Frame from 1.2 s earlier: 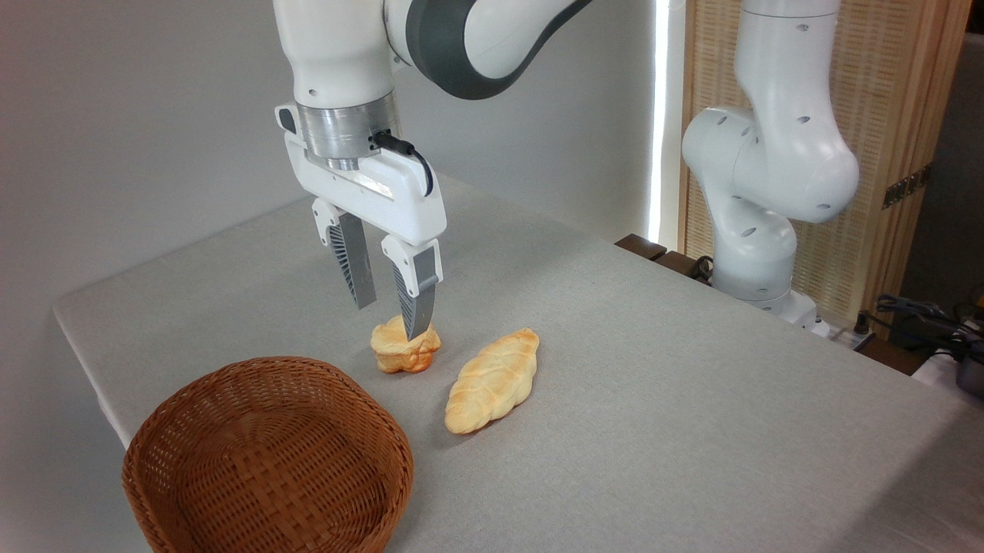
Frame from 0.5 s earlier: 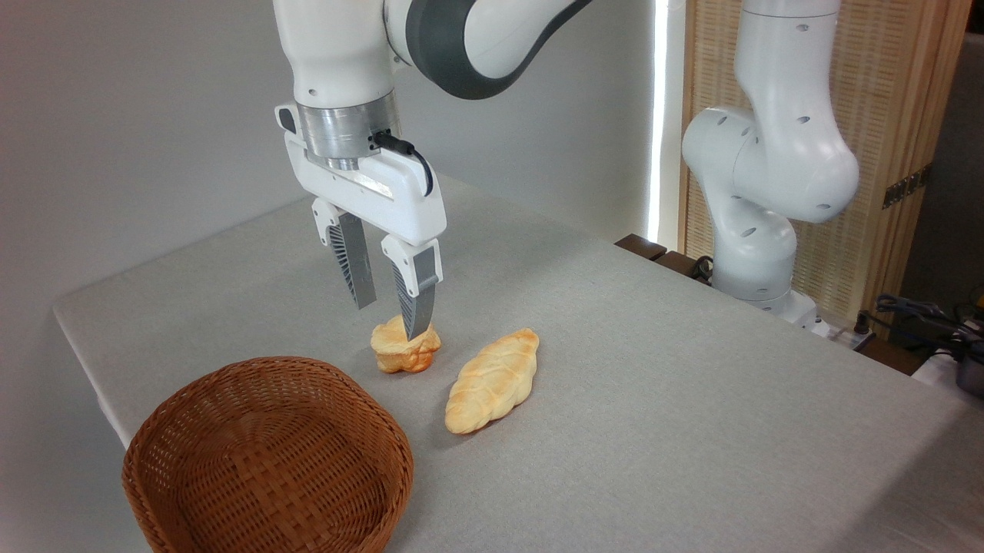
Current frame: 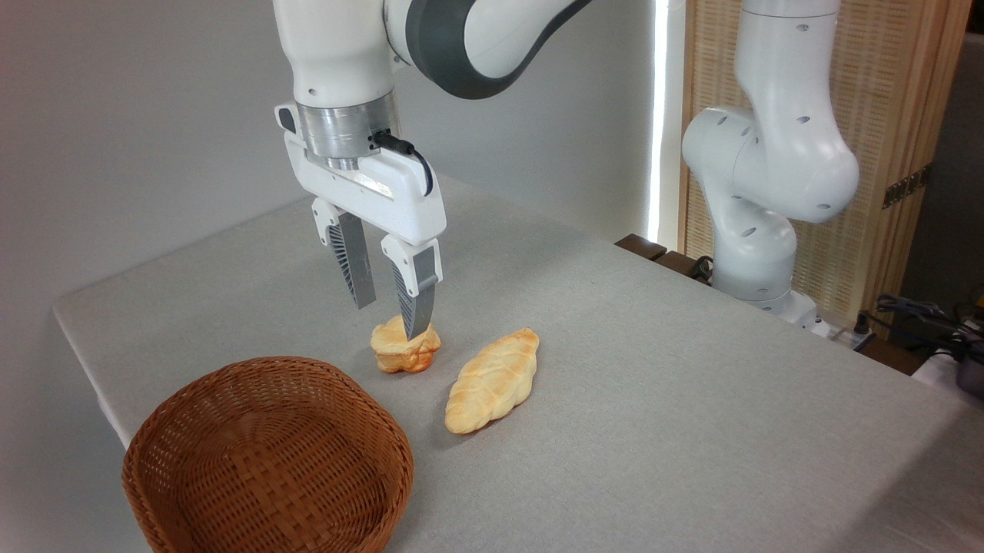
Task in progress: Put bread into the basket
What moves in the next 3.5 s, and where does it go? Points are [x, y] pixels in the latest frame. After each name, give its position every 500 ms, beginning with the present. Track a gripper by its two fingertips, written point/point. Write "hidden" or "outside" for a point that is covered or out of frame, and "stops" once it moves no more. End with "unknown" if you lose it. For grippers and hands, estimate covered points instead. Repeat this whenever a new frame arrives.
small muffin-shaped bread: [404, 344] [404, 344] [404, 344] [404, 344] [404, 344] [397, 339] [335, 353] [278, 370]
robot gripper: [367, 306]/[417, 336] [373, 308]/[418, 339] [378, 317]/[418, 347] [382, 328]/[418, 356] [387, 333]/[415, 356] [381, 325]/[407, 347] [317, 335]/[350, 363] [260, 350]/[297, 384]

